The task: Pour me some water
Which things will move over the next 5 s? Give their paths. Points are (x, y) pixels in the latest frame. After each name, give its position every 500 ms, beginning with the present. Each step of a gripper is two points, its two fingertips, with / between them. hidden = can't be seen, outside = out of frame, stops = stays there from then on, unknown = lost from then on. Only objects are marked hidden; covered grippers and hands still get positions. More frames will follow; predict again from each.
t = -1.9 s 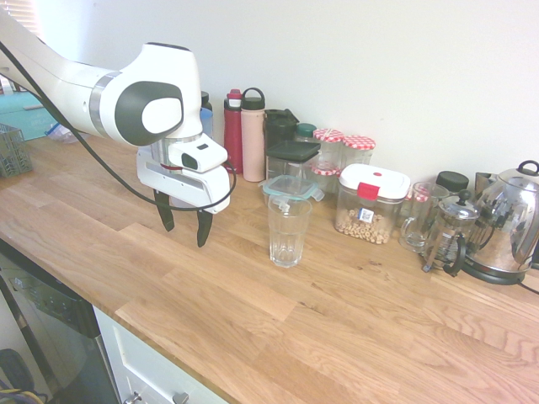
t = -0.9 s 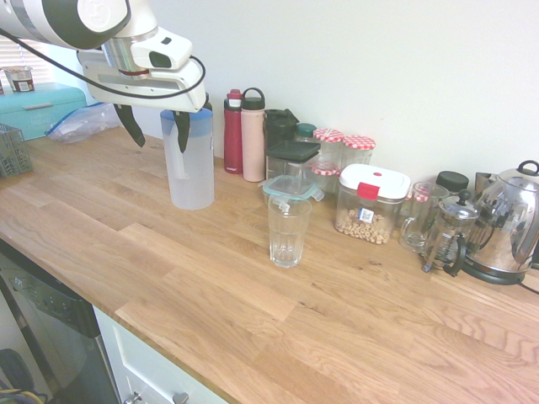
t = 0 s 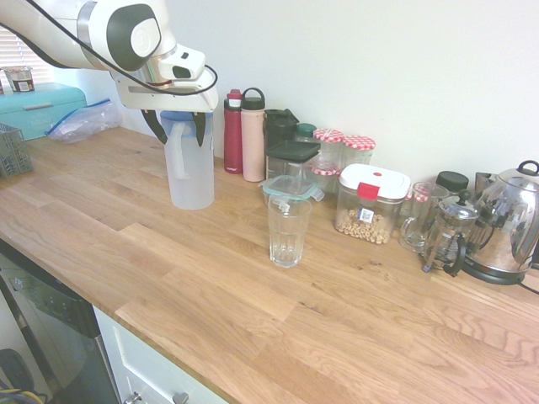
translucent pitcher with blue lid: (189, 158) (192, 156) (193, 156) (196, 138) (199, 121) (206, 104) (273, 98) (330, 125) (366, 169) (358, 198) (348, 219)
gripper: (200, 140)/(167, 138) (199, 145)/(175, 143) (193, 143)/(181, 142) (189, 143)/(185, 143) (186, 124)/(182, 124) (210, 79)/(206, 80) (288, 56)/(283, 56) (367, 94)/(362, 95) (395, 130)/(391, 132) (396, 152)/(392, 154) (378, 176)/(373, 178)

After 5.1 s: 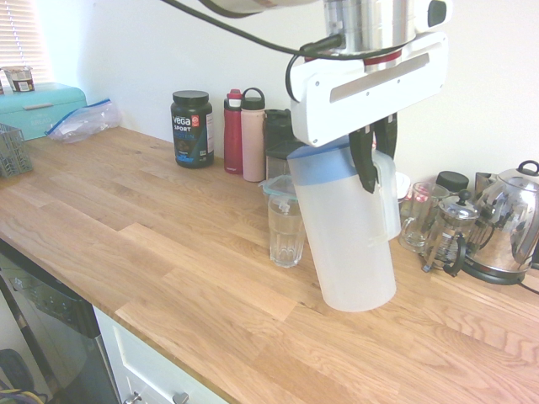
translucent pitcher with blue lid: (345, 224) (356, 237) (356, 233) (356, 229) (357, 226) (357, 222) (335, 154) (276, 108) (196, 98) (160, 123) (180, 145)
gripper: (373, 178)/(369, 180) (376, 182)/(372, 185) (363, 176)/(360, 179) (362, 163)/(359, 166) (358, 158)/(355, 161) (356, 162)/(353, 165) (342, 117)/(339, 120) (279, 48)/(274, 50) (193, 66)/(189, 66) (151, 106)/(148, 106) (157, 128)/(155, 128)

